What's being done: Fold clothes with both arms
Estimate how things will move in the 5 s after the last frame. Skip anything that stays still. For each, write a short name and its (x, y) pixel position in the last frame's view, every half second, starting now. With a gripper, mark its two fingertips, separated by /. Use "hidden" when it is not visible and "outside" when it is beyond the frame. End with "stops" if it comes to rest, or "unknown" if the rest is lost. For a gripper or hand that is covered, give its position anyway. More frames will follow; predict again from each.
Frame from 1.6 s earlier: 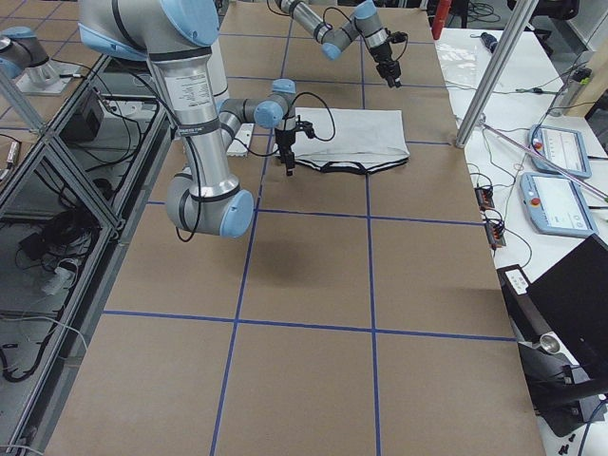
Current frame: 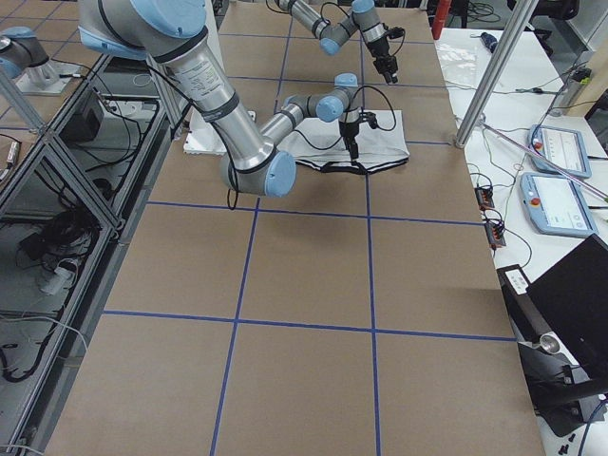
robot's left gripper: (390, 84)/(396, 84) (387, 83)/(393, 83) (386, 82)/(392, 82) (385, 82)/(391, 82) (386, 81)/(391, 81) (385, 82)/(391, 81) (385, 81)/(391, 81) (385, 81)/(391, 81) (385, 80)/(391, 79) (363, 82)/(370, 80) (319, 95)/(326, 95)
robot's right gripper: (349, 154)/(354, 166) (347, 154)/(351, 167) (317, 134)/(309, 148) (296, 135)/(282, 149) (293, 140)/(278, 153) (291, 143)/(277, 156) (288, 146)/(274, 158) (285, 150)/(281, 154) (292, 147)/(290, 149) (293, 142)/(291, 143) (286, 137)/(284, 139)

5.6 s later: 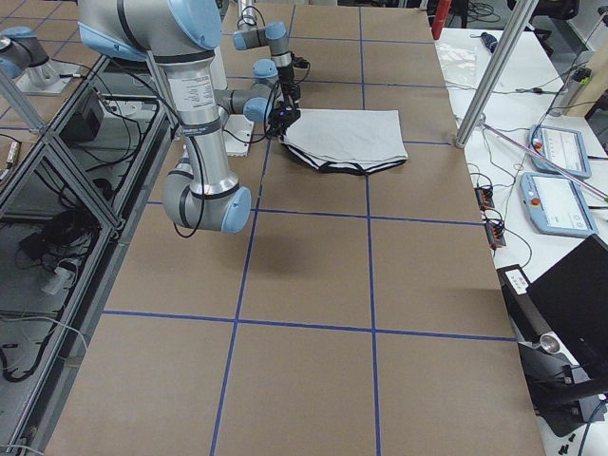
robot's left gripper: (289, 107)/(297, 109) (283, 108)/(290, 112) (280, 110)/(286, 113) (281, 110)/(282, 110) (278, 97)/(278, 97) (290, 77)/(290, 77) (320, 79)/(320, 79) (341, 84)/(342, 84) (347, 92)/(348, 92) (359, 94)/(362, 94) (374, 87)/(378, 87)
robot's right gripper: (285, 138)/(283, 140) (285, 138)/(283, 139) (285, 138)/(283, 139) (285, 138)/(283, 139) (281, 129)/(279, 130) (290, 120)/(288, 122) (323, 126)/(321, 127) (348, 132)/(346, 134) (353, 138)/(351, 139) (367, 140)/(360, 146) (396, 150)/(384, 165)

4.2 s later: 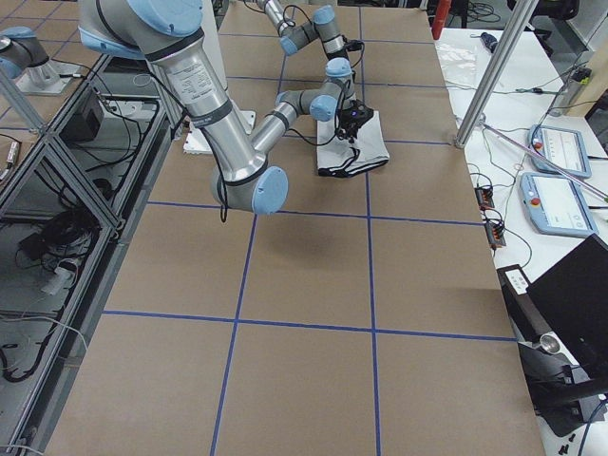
robot's left gripper: (351, 95)/(352, 95) (368, 90)/(373, 90) (376, 85)/(379, 86) (379, 69)/(379, 72) (380, 39)/(379, 41) (380, 6)/(378, 9) outside outside outside stops
robot's right gripper: (355, 139)/(352, 142) (384, 143)/(373, 155) (397, 161)/(386, 176) (397, 184)/(390, 204) (401, 218)/(399, 244) (388, 251)/(394, 282) (376, 262)/(384, 294) (376, 257)/(386, 289) (377, 250)/(385, 281) stops

